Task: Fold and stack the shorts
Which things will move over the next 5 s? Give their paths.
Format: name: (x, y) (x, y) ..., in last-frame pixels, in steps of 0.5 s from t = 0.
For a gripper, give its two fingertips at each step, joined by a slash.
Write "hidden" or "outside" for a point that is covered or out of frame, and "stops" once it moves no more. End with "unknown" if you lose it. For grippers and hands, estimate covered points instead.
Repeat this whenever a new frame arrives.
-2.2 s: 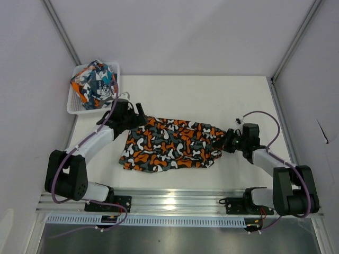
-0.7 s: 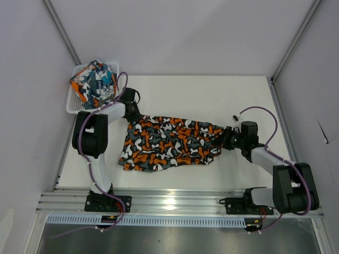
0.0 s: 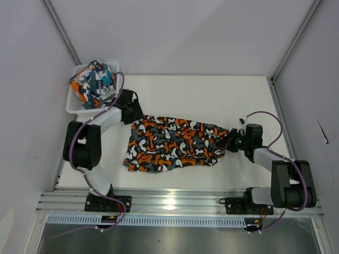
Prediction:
robot's left gripper: (133, 122)/(143, 118) (132, 144)/(142, 140) (133, 164)/(143, 160) (130, 173)/(140, 164) (133, 171)/(140, 160) (134, 164)/(136, 162) (127, 163)/(131, 157) (126, 145)/(135, 138) (166, 136)/(173, 135) (181, 136)/(181, 136) (184, 139)/(184, 139)
robot's right gripper: (217, 143)/(217, 144) (217, 144)/(217, 145) (219, 144)/(219, 144) (219, 144)/(219, 144) (219, 144)/(219, 144) (220, 144)/(221, 144) (223, 146)/(223, 146) (225, 146)/(225, 147) (218, 147)/(218, 147) (215, 148)/(215, 148) (208, 145)/(208, 145)

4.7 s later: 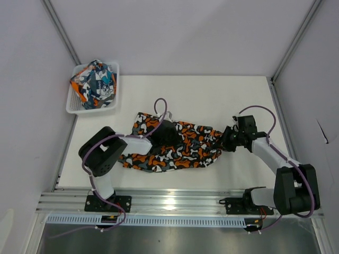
robot's left gripper: (182, 139)/(182, 139) (187, 140)/(187, 140) (192, 142)/(192, 142) (175, 128)/(184, 125) (136, 146)/(148, 141) (142, 150)/(150, 148) (148, 149)/(153, 147) (151, 150)/(154, 149) (151, 151)/(154, 150) (151, 151)/(153, 150) (141, 161)/(151, 158)
robot's right gripper: (213, 147)/(213, 147) (207, 143)/(207, 143) (202, 132)/(203, 132) (209, 133)/(209, 133) (207, 130)/(207, 130) (204, 127)/(204, 127) (182, 132)/(182, 132) (167, 137)/(168, 137) (157, 144)/(158, 144) (146, 139)/(156, 140) (151, 132)/(157, 132)

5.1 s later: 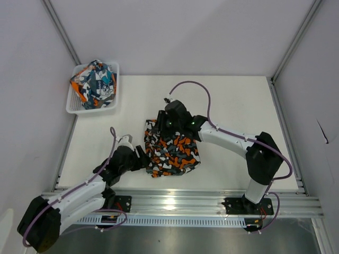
orange camouflage shorts: (170, 148) (170, 148) (170, 148) (169, 148) (169, 148) (168, 148) (162, 154) stops
robot's left gripper: (140, 162)/(151, 159) (139, 151)/(150, 147) (150, 143)/(153, 141) (156, 137)/(157, 137) (157, 139)/(158, 138) (157, 138)/(157, 138) (166, 137)/(169, 137) (151, 129)/(162, 128) (159, 152)/(163, 152) (148, 158)/(150, 157) (139, 143)/(150, 140)
robot's right gripper: (152, 132)/(157, 133) (162, 148)/(162, 148) (153, 157)/(153, 157) (155, 142)/(155, 142) (177, 127)/(177, 127) (180, 137)/(180, 137) (166, 169)/(171, 169) (181, 149)/(185, 149) (167, 151)/(167, 151) (175, 148)/(175, 148) (170, 139)/(181, 140)

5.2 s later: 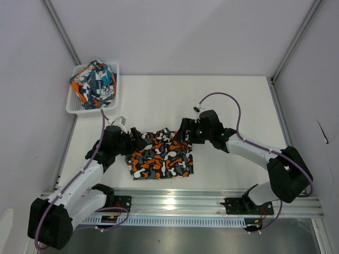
orange camouflage shorts: (160, 156) (160, 156) (160, 156) (159, 156) (151, 155) (128, 154) (105, 153) (101, 153) stops
robot's left gripper: (134, 147)/(146, 143) (121, 153)/(137, 147) (125, 157)/(139, 150) (129, 154)/(142, 149) (119, 152)/(133, 144) (107, 128)/(123, 117) (106, 130)/(123, 121) (96, 118)/(112, 105) (81, 107)/(91, 91) (80, 98)/(89, 84) (89, 96)/(91, 94)
robot's right gripper: (174, 139)/(188, 140) (186, 151)/(201, 153) (178, 149)/(190, 150) (177, 153)/(184, 153) (175, 154)/(178, 154) (150, 152)/(152, 153) (116, 154)/(125, 155) (130, 143)/(144, 143) (164, 132)/(179, 130) (174, 138)/(189, 136) (174, 138)/(188, 136)

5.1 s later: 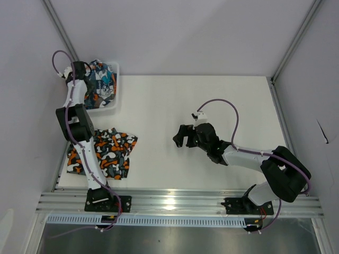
blue and orange skull-print shorts: (95, 85) (94, 76) (130, 50) (175, 123) (178, 133) stops
robot's left gripper: (90, 93)/(90, 93) (91, 61)/(91, 61) outside (166, 46)/(166, 46) (174, 105)/(191, 100) (129, 105)/(145, 95) (118, 137)/(134, 128) (127, 146)/(143, 139) (135, 150)/(149, 144) (140, 155)/(153, 150) (147, 158)/(158, 154)
robot's right gripper: (174, 138)/(189, 136) (175, 137)/(189, 135) (180, 133)/(194, 133) (211, 120)/(226, 126) (211, 126)/(226, 132) (169, 151)/(183, 146) (150, 167)/(164, 158) (158, 165)/(160, 164) (160, 149)/(161, 149) (178, 155)/(190, 153) (196, 141)/(205, 147)

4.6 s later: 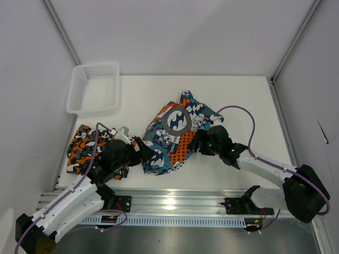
blue and orange skull-print shorts: (178, 133) (178, 133) (178, 133) (179, 134) (179, 134) (179, 135) (179, 141) (178, 146) (176, 147) stops
robot's left gripper: (142, 157)/(155, 152) (148, 159)/(159, 155) (152, 160)/(160, 157) (151, 163)/(161, 160) (151, 169)/(162, 167) (157, 161)/(160, 160) (156, 155)/(156, 155) (144, 135)/(144, 135) (144, 138)/(144, 138) (144, 140)/(144, 140) (144, 141)/(144, 141)
robot's right gripper: (188, 147)/(199, 149) (195, 142)/(204, 148) (199, 141)/(199, 141) (200, 141)/(200, 141) (200, 141)/(200, 141) (200, 141)/(200, 141) (207, 143)/(207, 143) (210, 125)/(211, 125) (199, 137)/(209, 142) (168, 144)/(180, 134) (170, 151)/(177, 133)

